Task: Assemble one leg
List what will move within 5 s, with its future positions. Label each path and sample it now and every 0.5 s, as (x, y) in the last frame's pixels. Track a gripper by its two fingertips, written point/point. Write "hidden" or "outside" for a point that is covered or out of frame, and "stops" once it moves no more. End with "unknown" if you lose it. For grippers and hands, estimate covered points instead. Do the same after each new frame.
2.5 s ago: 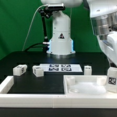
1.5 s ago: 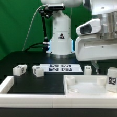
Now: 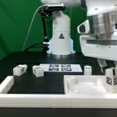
gripper: (107, 73)/(115, 75) (111, 72)/(114, 76) (114, 72)/(112, 76) (110, 70)/(116, 78) (105, 71)/outside (101, 74)/outside (107, 74)/outside (108, 73)/(116, 75) (112, 73)/(116, 76) (115, 73)/(114, 76) outside/(116, 78)

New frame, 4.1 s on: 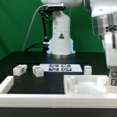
white table leg with tags: (114, 81) (112, 81) (112, 81) (112, 81) (111, 81) (111, 81) (111, 81) (112, 81) (113, 81) (112, 81) (111, 81)
gripper: (113, 73)/(115, 76) (116, 72)/(114, 76) (116, 71)/(116, 78) (108, 71)/outside (99, 74)/outside (105, 74)/(116, 75) (105, 74)/(115, 75) (106, 74)/(112, 76) (109, 73)/(110, 76) (111, 72)/(109, 76) (111, 70)/(111, 78)

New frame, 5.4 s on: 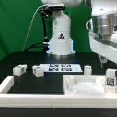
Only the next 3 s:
white table leg with tags: (111, 81) (111, 81) (109, 81) (107, 80) (111, 81) (112, 81) (110, 81)
white square tabletop: (89, 86) (89, 86) (88, 85) (87, 85) (89, 85) (90, 84) (88, 84)
gripper: (107, 69)/outside (100, 72)/outside (98, 75)/outside (102, 75)/(113, 76) (107, 74)/(113, 76) (110, 74)/(111, 77) (111, 73)/(109, 77)

